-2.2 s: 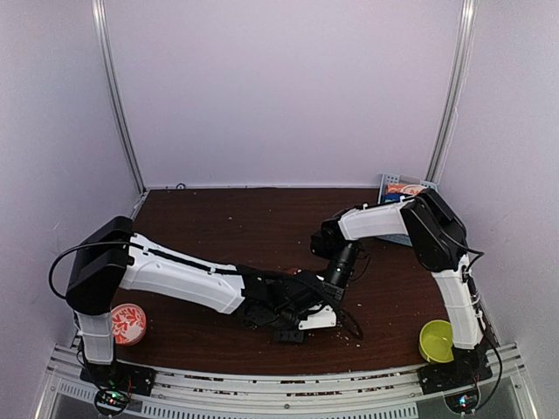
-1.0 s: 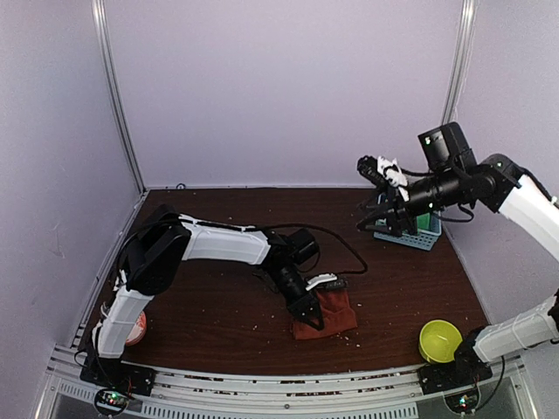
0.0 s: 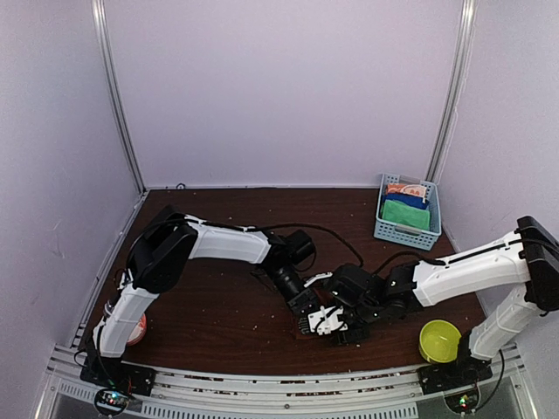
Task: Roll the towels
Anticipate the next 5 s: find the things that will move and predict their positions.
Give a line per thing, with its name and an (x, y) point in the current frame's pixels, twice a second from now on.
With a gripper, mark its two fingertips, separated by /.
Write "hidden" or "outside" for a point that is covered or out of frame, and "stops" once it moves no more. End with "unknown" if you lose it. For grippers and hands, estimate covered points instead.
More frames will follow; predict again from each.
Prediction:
rust-red towel: (321, 317) (314, 307) (323, 302) (325, 304) (326, 305) (327, 307) (323, 311) (321, 317) stops
robot's left gripper: (320, 328)/(321, 328) (300, 308)/(305, 314) (301, 281)/(306, 303) (315, 304)/(315, 325) (317, 304)/(317, 318) (320, 311)/(320, 317) (315, 321)/(315, 326) (309, 327)/(310, 331) (312, 324)/(313, 325) stops
robot's right gripper: (333, 338)/(328, 315) (329, 327)/(328, 319) (328, 315)/(328, 311) (329, 315)/(330, 312) (329, 315)/(329, 312) (347, 294)/(347, 288) (333, 305)/(335, 300) (320, 265)/(324, 257) (361, 241)/(359, 215) (339, 336)/(331, 308) (325, 329)/(321, 314)

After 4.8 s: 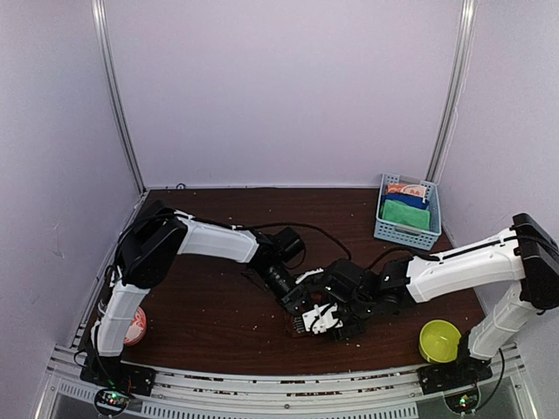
rust-red towel: (318, 319) (314, 316) (316, 310) (317, 305) (320, 306) (324, 312) (328, 319) (330, 323) (329, 325) (321, 322) (338, 284)
robot's left gripper: (313, 324)/(314, 325) (283, 301)/(289, 305) (262, 243)/(272, 261) (313, 298)/(312, 321) (307, 308)/(306, 318) (314, 323)/(314, 331) (321, 327)/(323, 332) (321, 332)/(323, 334) (322, 333)/(324, 335) (317, 328)/(320, 332) (277, 259)/(283, 263)
robot's right gripper: (329, 334)/(323, 312) (320, 327)/(318, 316) (318, 315)/(317, 311) (318, 315)/(318, 312) (321, 316)/(321, 311) (345, 222)/(345, 204) (376, 280)/(366, 253) (363, 338)/(351, 310) (341, 343)/(333, 313) (332, 333)/(328, 321) (341, 302)/(339, 290)

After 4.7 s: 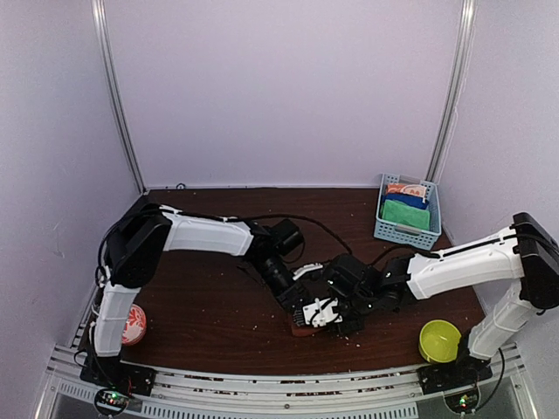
rust-red towel: (318, 320) (349, 265) (380, 223) (400, 212) (401, 218) (402, 222) (401, 224) (402, 227) (403, 230) stops
robot's left gripper: (307, 316)/(310, 320) (268, 254)/(275, 258) (263, 263)/(270, 268) (260, 268)/(267, 272) (261, 268)/(268, 273) (262, 271)/(269, 275) (264, 270)/(270, 274) (265, 272)/(271, 276) (265, 272)/(271, 276) (266, 273)/(271, 277) (264, 277)/(269, 282)
robot's right gripper: (327, 327)/(325, 315) (356, 288)/(354, 276) (390, 205)/(392, 196) (407, 212)/(409, 205) (408, 223)/(409, 215) (404, 231)/(405, 224) (403, 234)/(403, 224) (405, 240)/(405, 223) (410, 238)/(409, 220) (413, 226)/(415, 214) (414, 238)/(418, 234)

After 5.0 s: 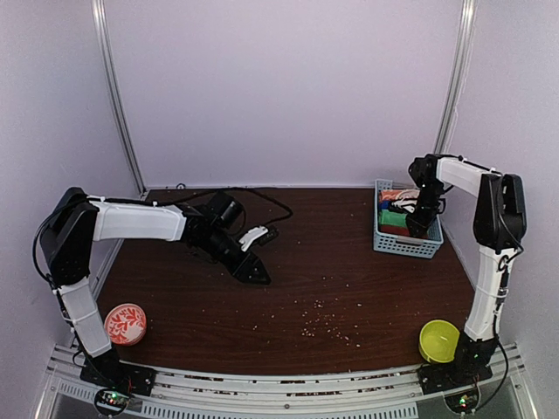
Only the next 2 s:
robot's left gripper: (264, 277)/(269, 282) (259, 268)/(265, 274) (204, 199)/(231, 214) (167, 139)/(201, 150) (148, 144)/(184, 152)
robot's right gripper: (415, 239)/(419, 235) (413, 229)/(421, 222) (415, 196)/(441, 183) (428, 138)/(460, 137) (430, 141)/(462, 143)

